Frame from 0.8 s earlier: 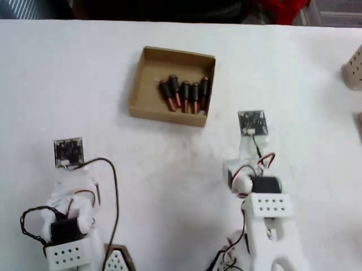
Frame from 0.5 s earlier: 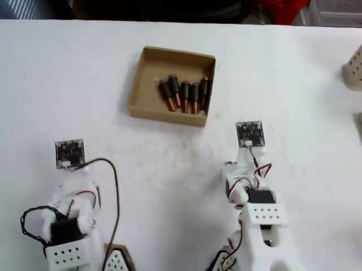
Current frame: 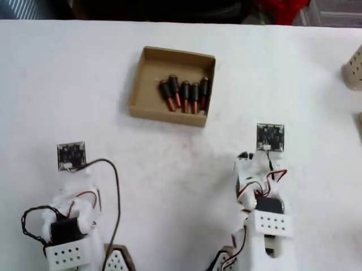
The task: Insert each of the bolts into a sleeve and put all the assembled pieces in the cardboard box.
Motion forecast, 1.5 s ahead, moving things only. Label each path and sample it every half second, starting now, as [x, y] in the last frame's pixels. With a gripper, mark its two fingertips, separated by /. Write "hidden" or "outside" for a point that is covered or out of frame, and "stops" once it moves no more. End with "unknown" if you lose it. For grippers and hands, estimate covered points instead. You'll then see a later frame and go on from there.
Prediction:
right gripper: [251, 153]/[245, 152] [239, 165]/[233, 164] [220, 189]/[214, 190] [224, 187]/[218, 188]

